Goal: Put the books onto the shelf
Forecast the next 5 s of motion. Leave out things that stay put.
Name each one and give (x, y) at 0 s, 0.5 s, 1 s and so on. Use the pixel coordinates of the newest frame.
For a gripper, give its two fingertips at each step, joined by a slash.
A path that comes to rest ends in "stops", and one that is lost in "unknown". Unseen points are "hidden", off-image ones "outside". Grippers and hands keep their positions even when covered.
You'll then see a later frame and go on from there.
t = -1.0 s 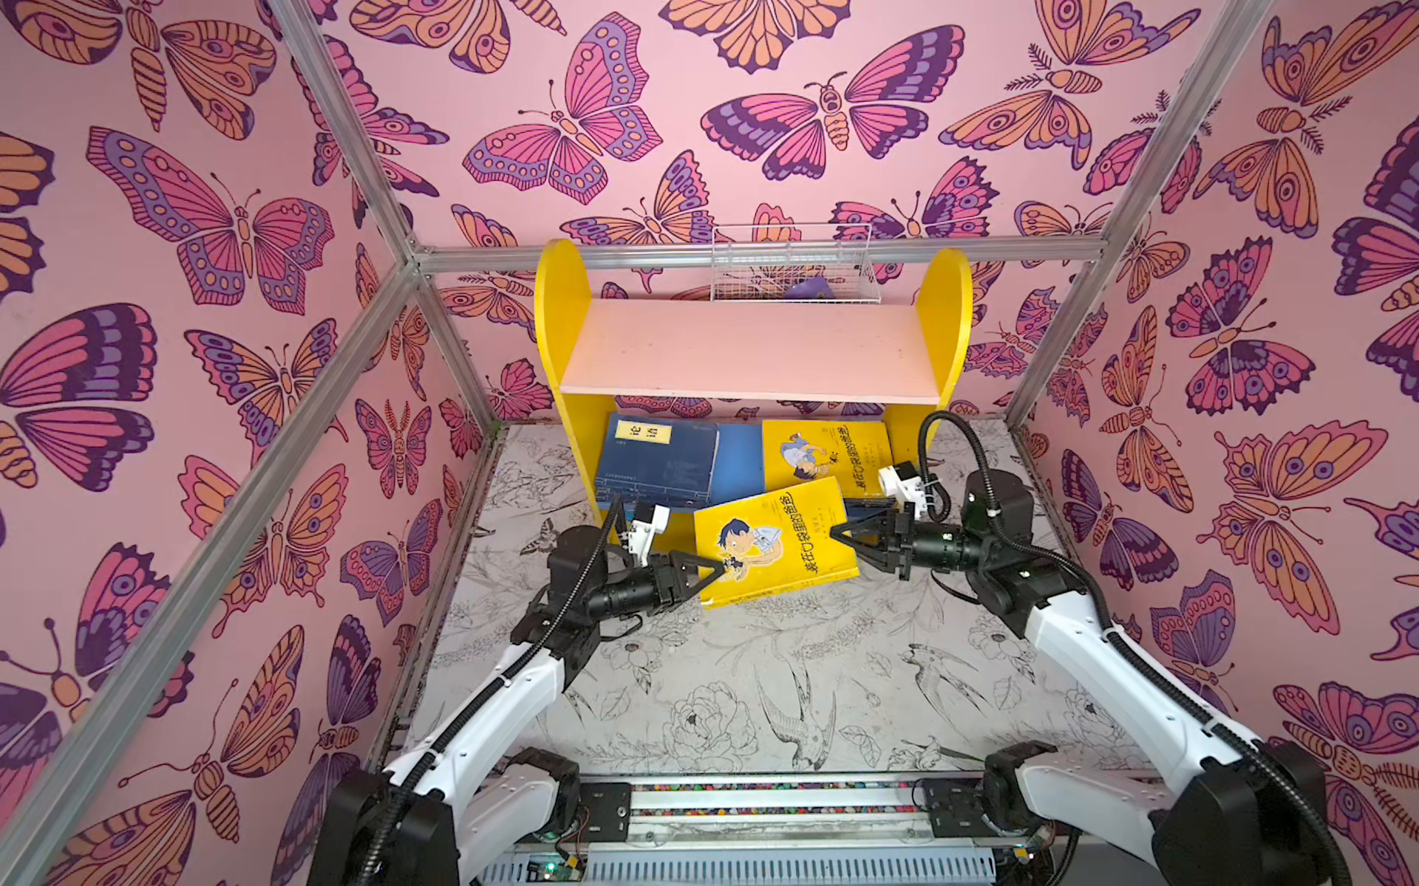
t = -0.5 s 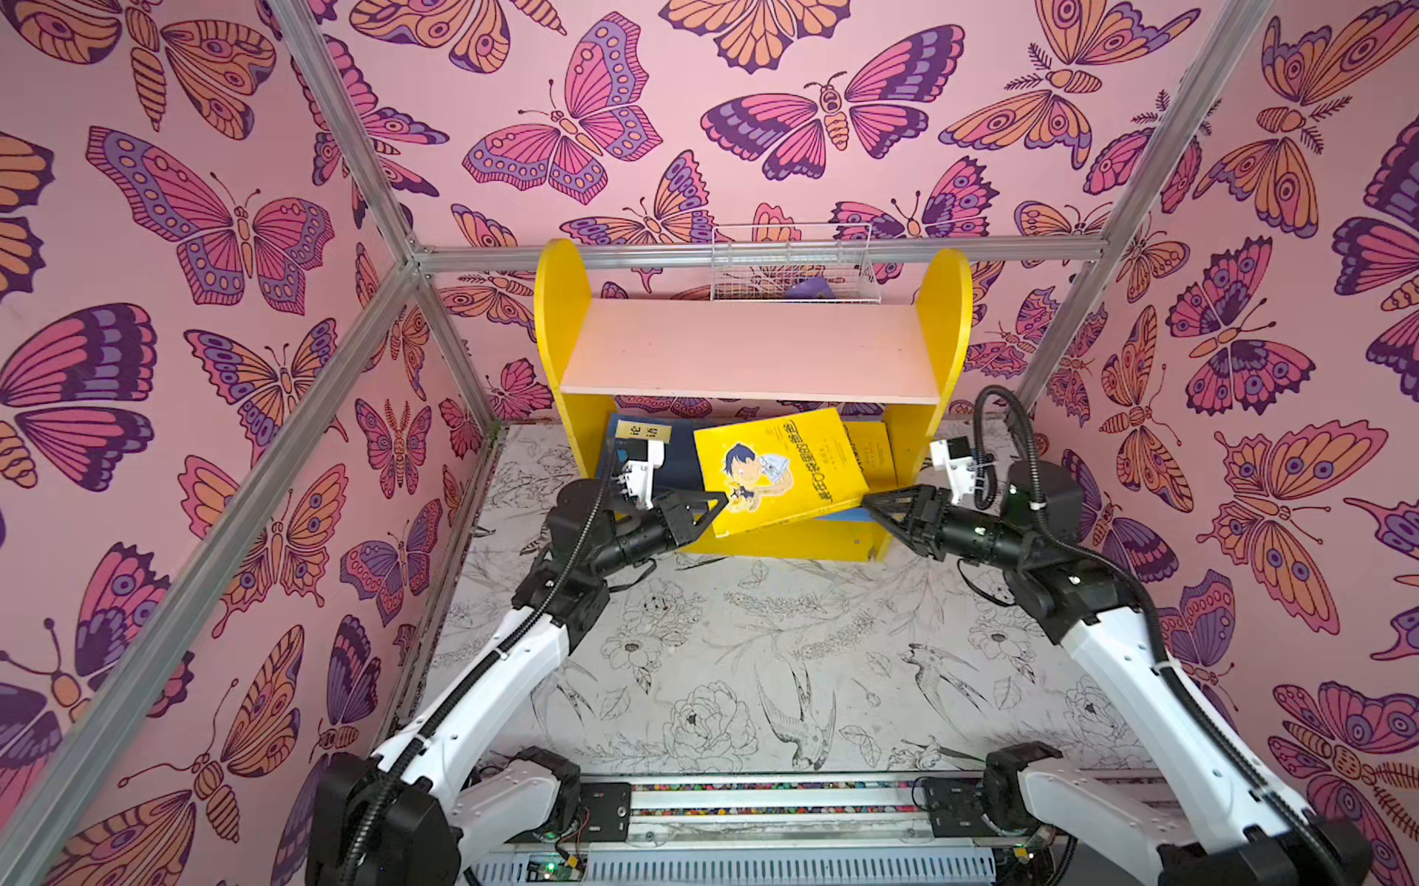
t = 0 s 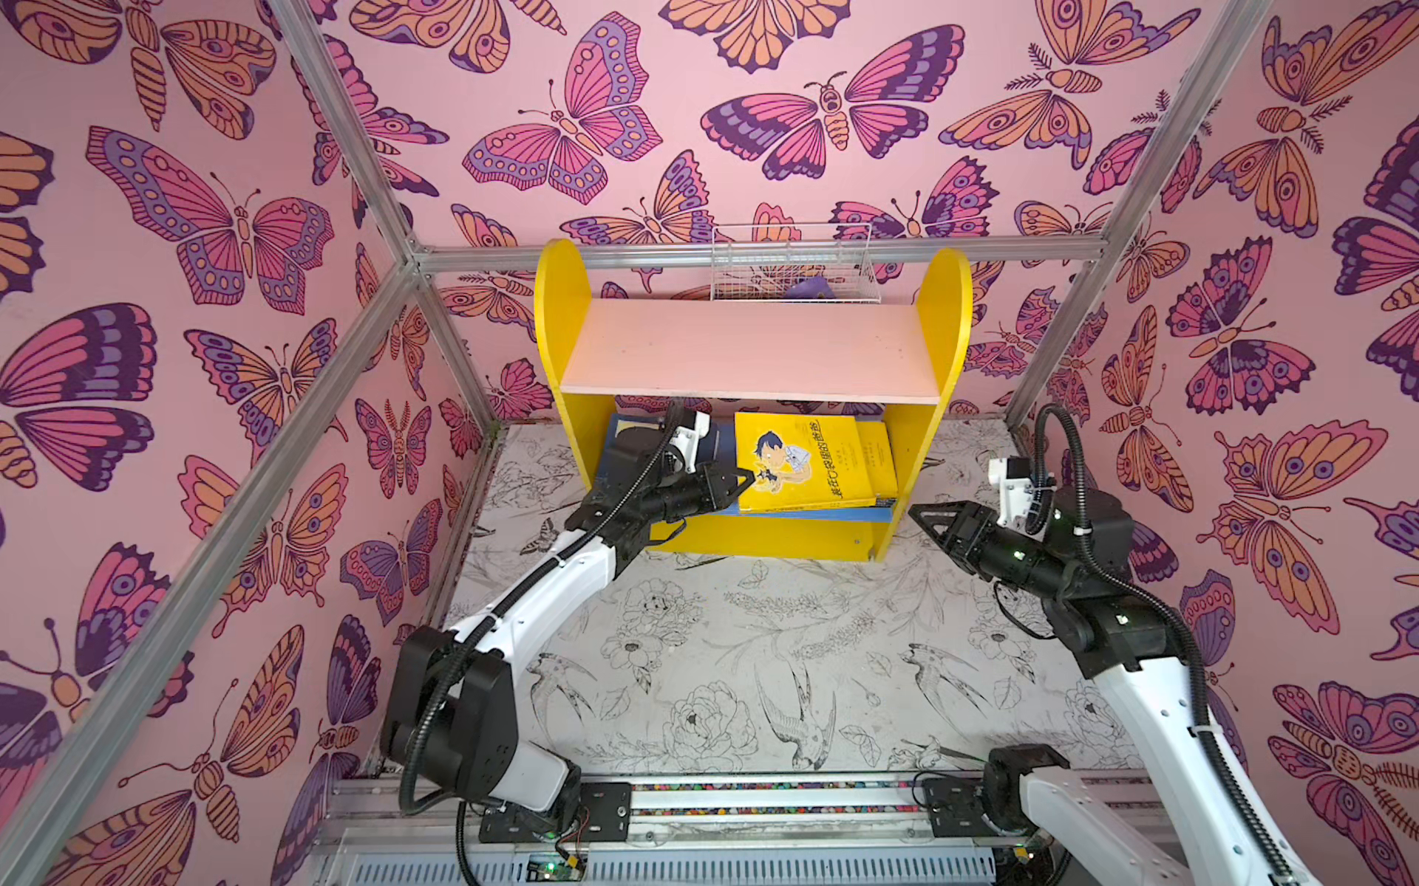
yellow cartoon book: (803, 461) (834, 459) stops
left gripper: (754, 474)/(752, 483) (787, 467)/(783, 476) (794, 458)/(789, 473) (800, 449)/(796, 471) (765, 461)/(763, 485) (689, 540)/(696, 563) (676, 543)/(687, 569) (659, 544)/(672, 568) (573, 553)/(593, 564) (530, 568)/(553, 568) (505, 581)/(529, 574)
right gripper: (909, 507)/(920, 525) (907, 518)/(918, 534) (900, 530)/(911, 546) (894, 542)/(905, 558) (856, 538)/(862, 556) (823, 498)/(827, 516) (820, 492)/(825, 509) (829, 501)/(836, 517) (897, 545)/(915, 553) (929, 559)/(952, 562) (926, 545)/(950, 549)

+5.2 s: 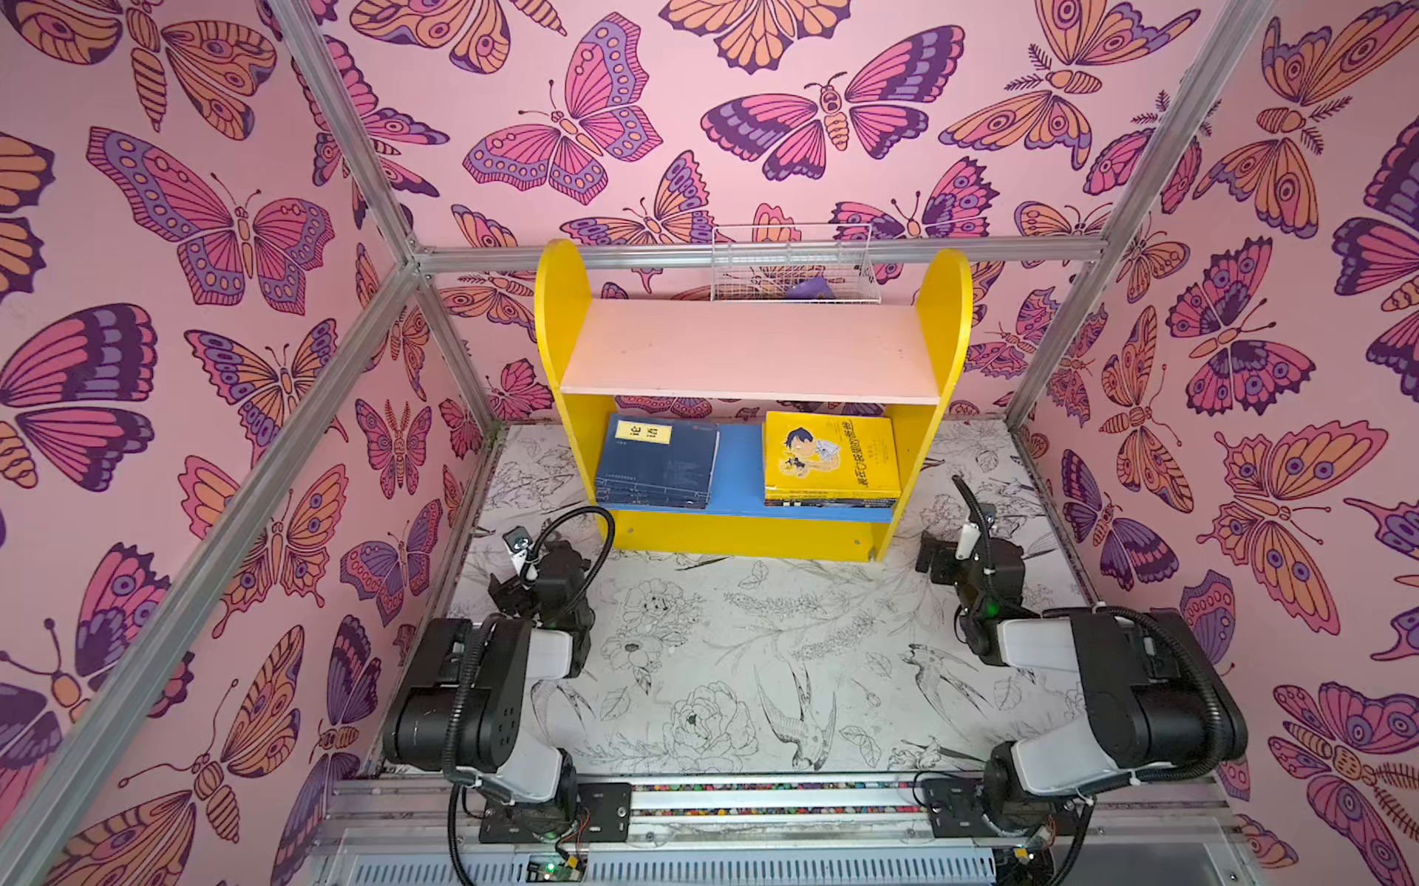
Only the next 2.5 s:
left gripper: (492, 585)/(517, 576) (495, 587)/(520, 579) (497, 581)/(522, 573) (533, 558)/(561, 556) stops

